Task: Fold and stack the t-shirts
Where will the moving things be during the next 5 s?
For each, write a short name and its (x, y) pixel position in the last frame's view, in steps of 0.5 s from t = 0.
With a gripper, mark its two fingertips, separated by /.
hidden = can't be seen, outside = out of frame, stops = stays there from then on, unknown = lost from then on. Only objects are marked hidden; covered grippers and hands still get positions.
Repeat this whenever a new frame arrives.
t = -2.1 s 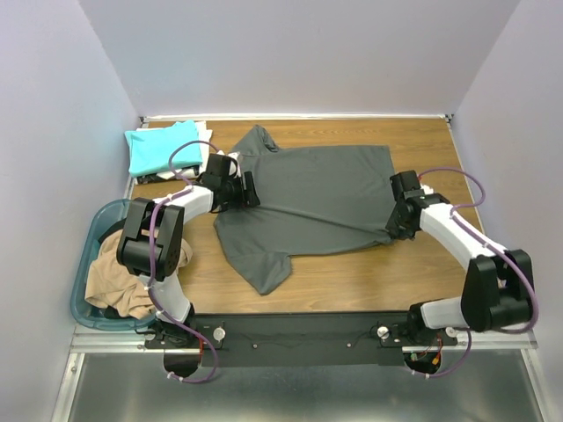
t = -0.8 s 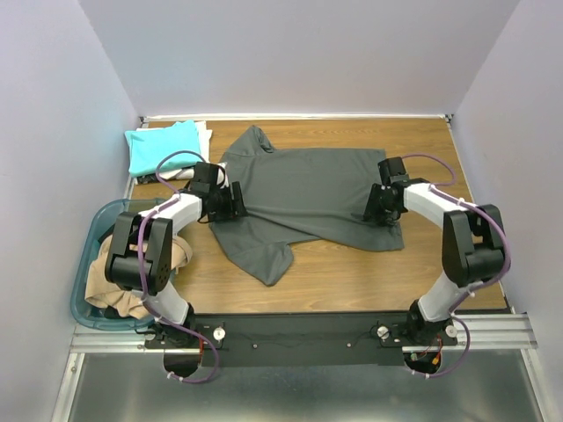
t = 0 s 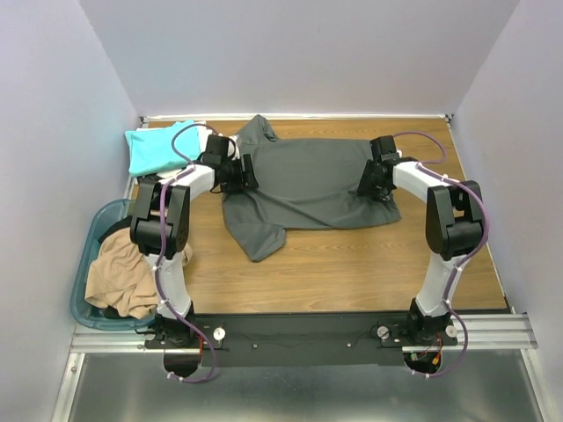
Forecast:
robot's left gripper: (240, 188)/(257, 185) (242, 175)/(259, 172) (229, 193)/(248, 191) (241, 253)/(258, 250) (247, 248)/(264, 245) (252, 244)/(262, 242) (257, 246)/(257, 246) (251, 239)/(251, 239) (243, 238)/(243, 238) stops
robot's right gripper: (361, 195)/(374, 199) (358, 187)/(374, 192) (356, 179)/(374, 185) (360, 188)/(377, 195) (361, 191)/(379, 198) (365, 198)/(383, 205) (372, 209)/(392, 217) (386, 217)/(400, 224) (387, 219)/(399, 225) (389, 229)/(401, 235) (388, 228)/(399, 233)

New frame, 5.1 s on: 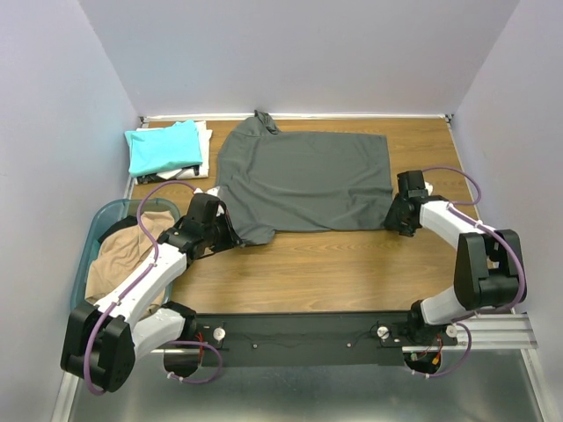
dark grey t-shirt: (300, 181) (300, 182) (301, 184) (304, 192) (305, 196) (307, 192) (305, 187) (306, 183) stops
robot's left gripper: (241, 241)/(241, 241) (240, 241)/(240, 241) (237, 239)/(237, 239) (231, 244)/(231, 244) (233, 243)/(233, 243) (245, 203)/(245, 203) (242, 178)/(242, 178) (240, 176)/(240, 176) (243, 164)/(243, 164) (246, 158)/(246, 158) (237, 154)/(252, 151)
robot's right gripper: (388, 227)/(400, 232) (388, 227)/(399, 232) (394, 236)/(394, 236) (397, 249)/(397, 249) (397, 252)/(397, 252) (395, 230)/(395, 230) (392, 208)/(392, 208) (394, 201)/(394, 201) (393, 198)/(393, 198) (393, 192)/(393, 192) (386, 182)/(402, 187)

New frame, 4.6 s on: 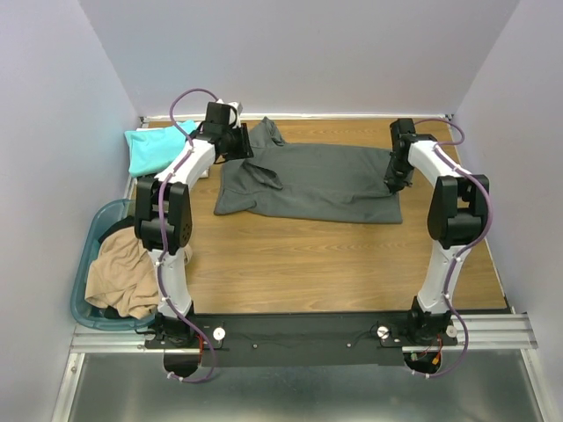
dark grey t-shirt: (305, 179) (305, 179) (305, 179) (305, 179) (305, 179) (305, 179) (305, 185) (305, 199) (304, 215) (304, 220) (304, 220)
robot's left gripper: (243, 156)/(252, 154) (232, 165)/(248, 162) (218, 213)/(235, 210) (213, 219)/(231, 214) (217, 214)/(229, 210) (224, 208)/(224, 208) (216, 208)/(216, 208) (213, 223)/(213, 223) (208, 238)/(212, 236) (204, 232)/(219, 225) (241, 232)/(255, 228)
robot's right gripper: (392, 192)/(393, 192) (386, 181)/(403, 186) (390, 214)/(403, 219) (392, 220)/(405, 225) (394, 219)/(404, 224) (398, 222)/(398, 222) (401, 224)/(401, 224) (404, 243)/(404, 243) (406, 254)/(409, 256) (395, 234)/(407, 241) (375, 229)/(387, 235)

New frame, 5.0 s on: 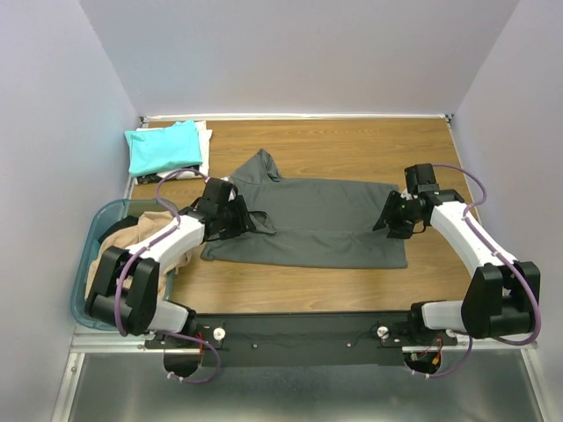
dark grey t-shirt: (304, 220) (304, 220) (304, 220) (304, 220) (304, 220) (304, 220) (304, 220) (303, 221) (302, 230) (302, 236) (302, 236)
robot's left gripper: (241, 232)/(255, 228) (256, 226)/(269, 222) (272, 221)/(286, 219) (286, 215)/(300, 214) (293, 208)/(307, 208) (258, 215)/(273, 213) (263, 216)/(278, 215) (268, 216)/(282, 215) (264, 227)/(278, 227) (267, 200)/(285, 199) (243, 159)/(261, 157)
robot's right gripper: (375, 229)/(387, 235) (374, 231)/(386, 238) (374, 234)/(386, 240) (374, 237)/(386, 244) (374, 237)/(386, 244) (375, 233)/(387, 239) (377, 232)/(391, 237) (379, 234)/(393, 239) (379, 242)/(392, 249) (379, 212)/(393, 221) (388, 197)/(400, 203)

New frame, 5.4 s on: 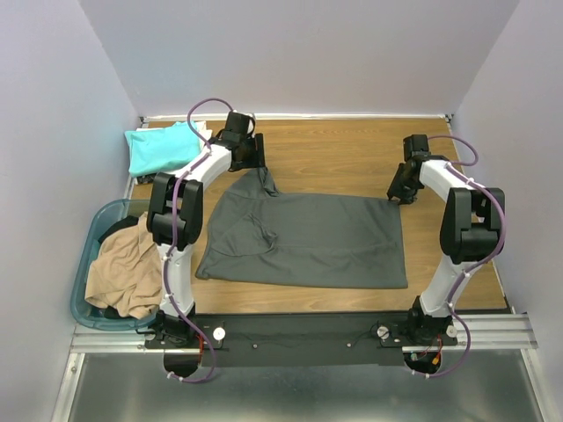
dark grey t-shirt: (302, 236) (302, 236) (302, 236) (302, 236) (301, 234) (298, 222) (297, 209) stops
robot's left gripper: (248, 166)/(264, 164) (250, 164)/(265, 163) (248, 166)/(261, 165) (253, 161)/(260, 160) (259, 163)/(259, 163) (258, 139)/(258, 139) (252, 118)/(252, 118) (240, 143)/(240, 143) (231, 168)/(231, 168) (223, 185)/(223, 185) (214, 201)/(225, 198)
robot's right gripper: (391, 199)/(399, 203) (395, 202)/(401, 204) (396, 202)/(396, 202) (396, 202)/(396, 202) (396, 202)/(396, 202) (395, 196)/(395, 196) (395, 174)/(395, 174) (397, 176)/(397, 176) (392, 191)/(392, 191) (390, 204)/(390, 204) (387, 199)/(396, 202)

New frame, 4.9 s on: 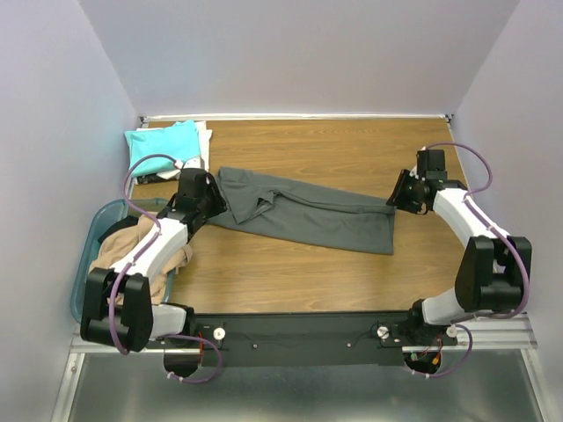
robot's left gripper: (214, 205)/(224, 201) (240, 180)/(251, 178) (263, 199)/(273, 198) (262, 209)/(272, 208) (260, 213)/(270, 212) (258, 194)/(269, 192) (249, 208)/(260, 207) (256, 192)/(267, 191) (262, 179)/(273, 179) (268, 175)/(279, 175) (266, 198)/(277, 196)
robot's right gripper: (388, 203)/(396, 207) (373, 191)/(381, 195) (366, 210)/(374, 212) (367, 211)/(375, 214) (368, 224)/(376, 227) (370, 216)/(378, 219) (369, 212)/(378, 214) (367, 222)/(375, 225) (357, 244)/(366, 247) (359, 238)/(368, 241) (352, 256)/(362, 258)

